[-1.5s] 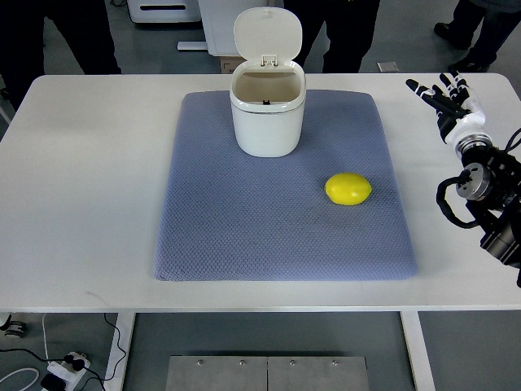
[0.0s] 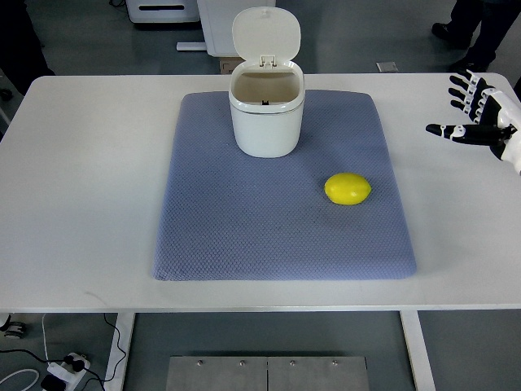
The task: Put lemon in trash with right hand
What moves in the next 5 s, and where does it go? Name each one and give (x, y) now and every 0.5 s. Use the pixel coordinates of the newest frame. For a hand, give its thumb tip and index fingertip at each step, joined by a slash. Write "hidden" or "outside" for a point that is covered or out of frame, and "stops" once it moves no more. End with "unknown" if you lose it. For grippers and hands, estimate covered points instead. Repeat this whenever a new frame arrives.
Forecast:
yellow lemon: (348, 189) (348, 189) (348, 189) (348, 189) (348, 189) (348, 189) (348, 191) (350, 186) (367, 142) (363, 76) (309, 67)
black and white robot hand: (427, 128)/(451, 78) (410, 216)/(418, 142) (383, 213)/(386, 139) (354, 219)/(347, 153) (347, 214)/(340, 154) (343, 208)/(334, 163) (337, 207)/(327, 172) (336, 199)/(329, 171) (352, 155)/(346, 126) (346, 89)/(342, 57) (292, 80)/(288, 48)

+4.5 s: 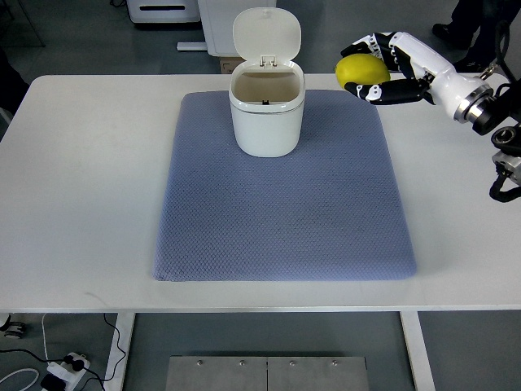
yellow lemon: (362, 72) (306, 67) (277, 65) (273, 71) hidden hidden hidden hidden hidden hidden hidden
black and white robot hand: (345, 86)/(342, 53) (289, 80)/(285, 48) (260, 77)/(256, 47) (258, 86)/(255, 51) (264, 103)/(266, 35) (271, 110)/(272, 33) (302, 110)/(304, 35) (370, 102)/(384, 30) (412, 91)/(445, 35) (408, 93)/(448, 52) (398, 96)/(439, 73)

